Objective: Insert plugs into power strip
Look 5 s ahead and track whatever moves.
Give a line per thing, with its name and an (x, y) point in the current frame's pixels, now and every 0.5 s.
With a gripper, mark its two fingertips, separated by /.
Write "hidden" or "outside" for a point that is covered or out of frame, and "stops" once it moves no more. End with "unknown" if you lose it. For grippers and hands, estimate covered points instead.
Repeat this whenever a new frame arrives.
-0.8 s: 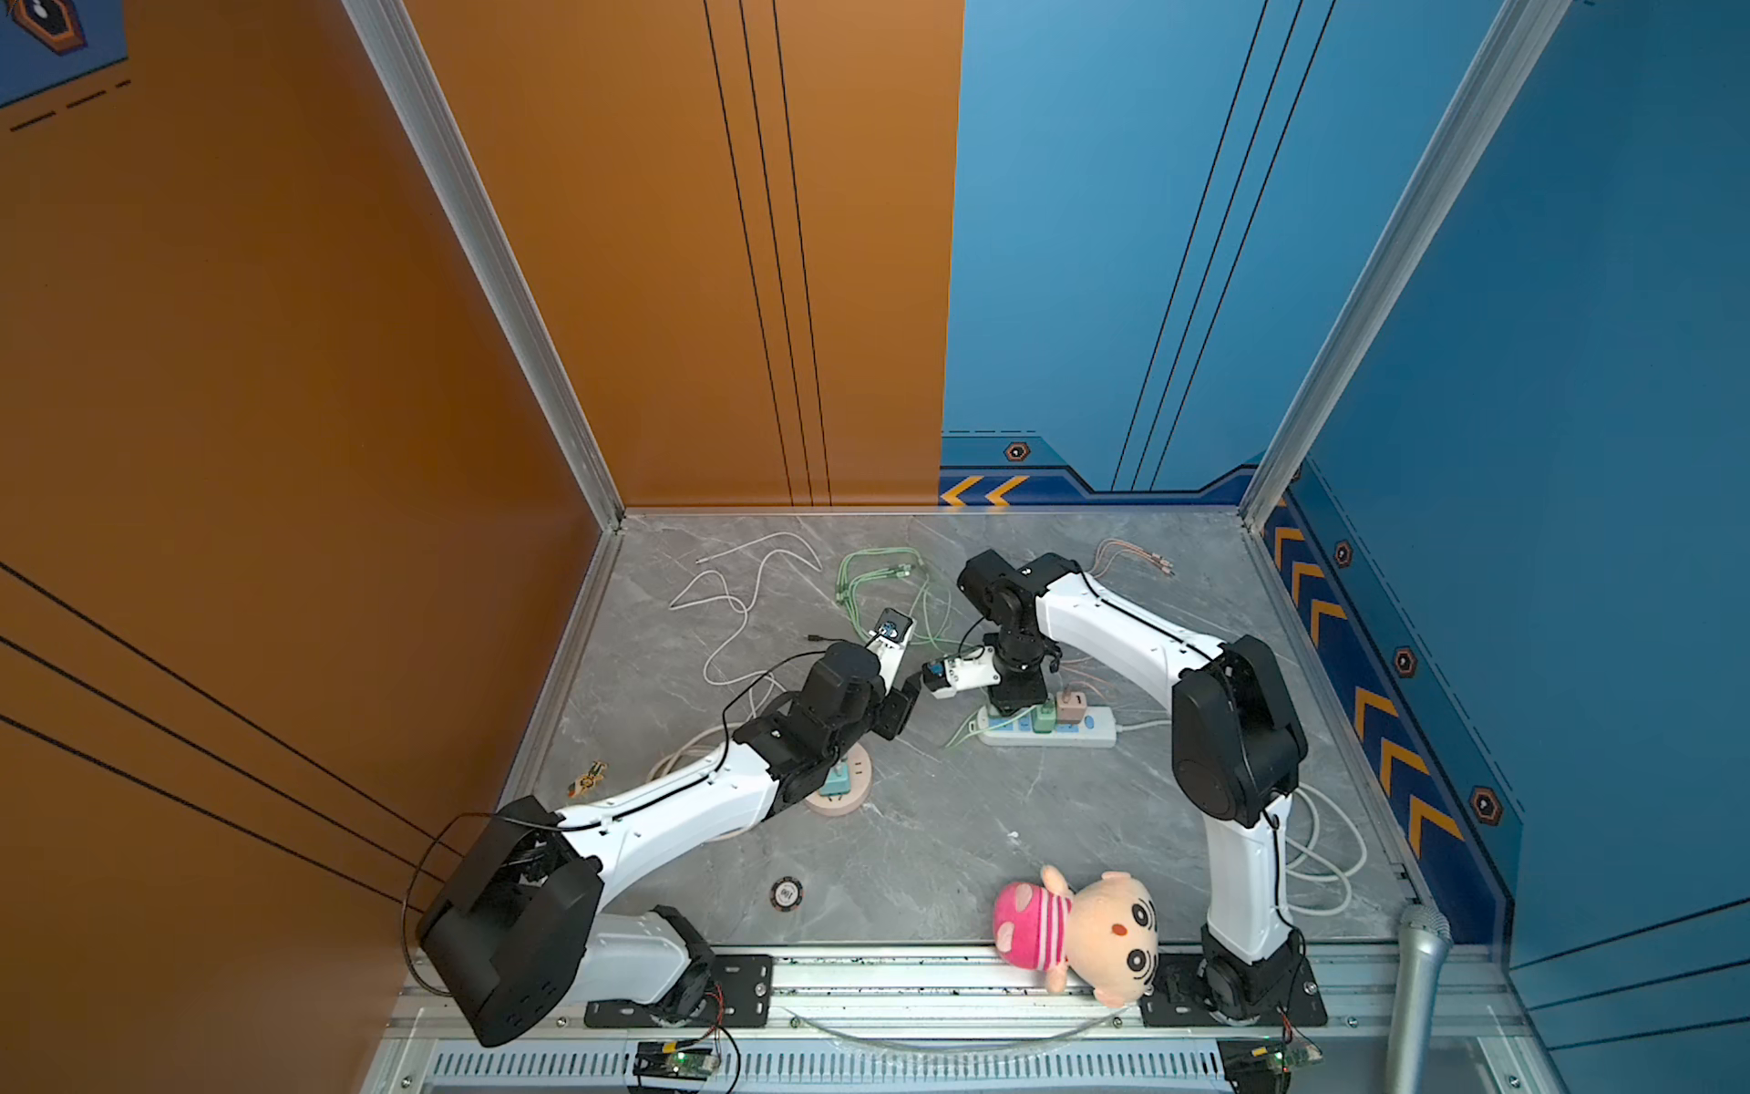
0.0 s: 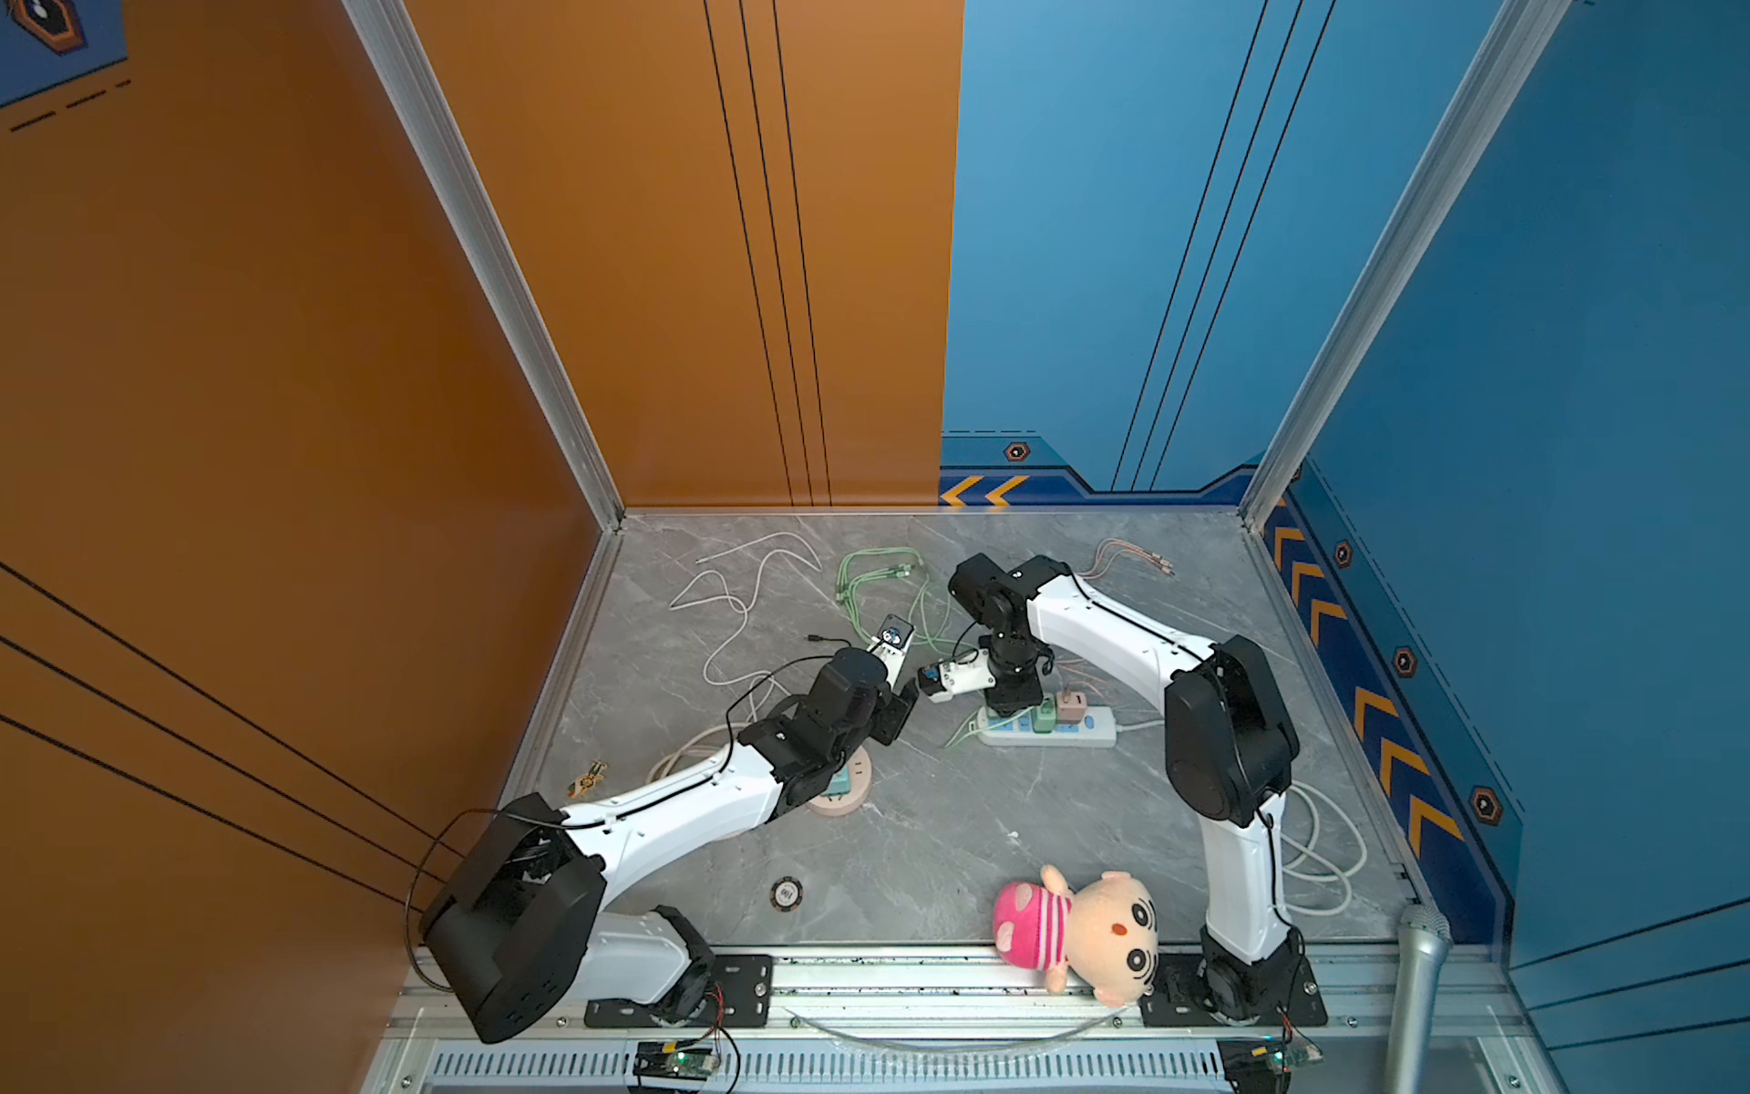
robot's right gripper: (1005, 712)/(1001, 696) (1004, 716)/(1001, 700) (1003, 715)/(1001, 699) (999, 721)/(995, 697) (1000, 728)/(995, 696) (1001, 726)/(996, 693) (1001, 716)/(995, 682) (1009, 703)/(1005, 667) (1001, 680)/(1001, 644) (990, 662)/(996, 627) (1003, 642)/(1010, 604)

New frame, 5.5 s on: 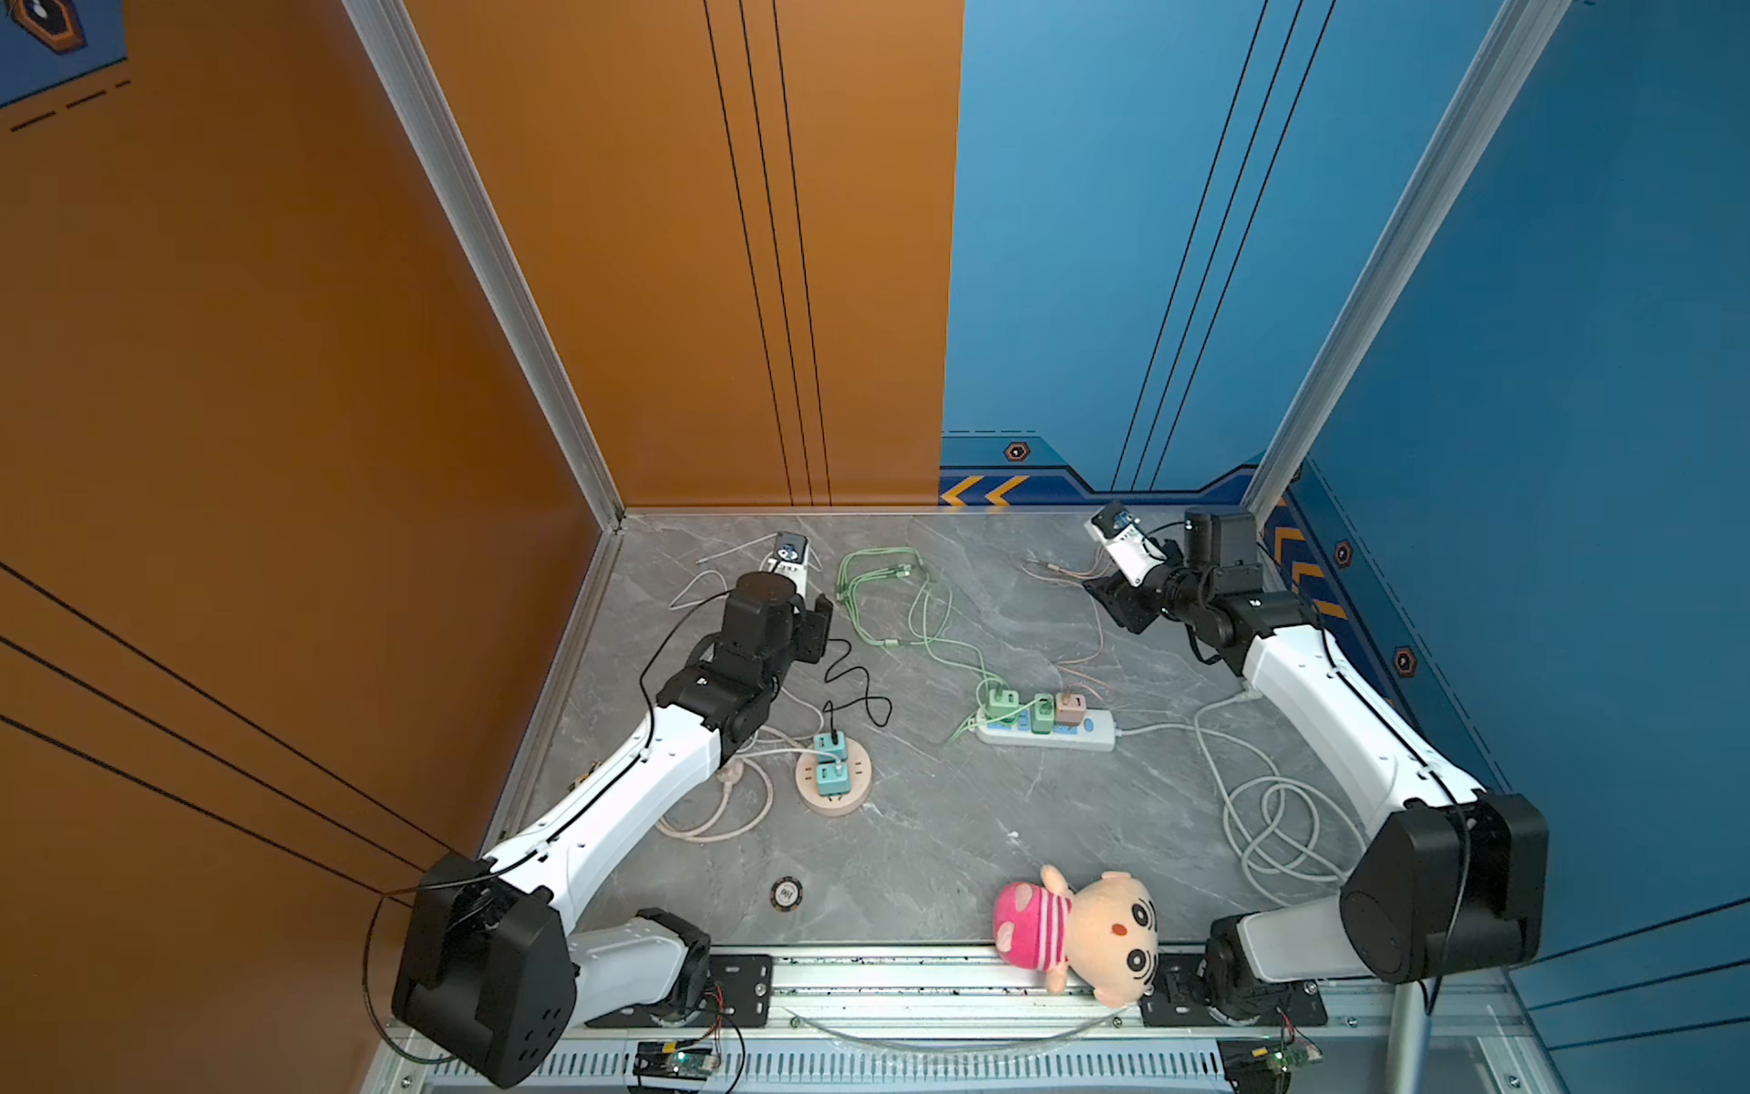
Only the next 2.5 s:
robot's left gripper: (776, 590)/(821, 599) (627, 634)/(676, 625) (621, 695)/(668, 680) (684, 667)/(730, 664) (694, 652)/(745, 651) (687, 658)/(750, 655)
robot's right gripper: (1084, 584)/(1112, 559) (1157, 584)/(1193, 580) (1149, 629)/(1184, 628) (1127, 667)/(1165, 663) (1116, 671)/(1181, 667) (1124, 649)/(1190, 650)

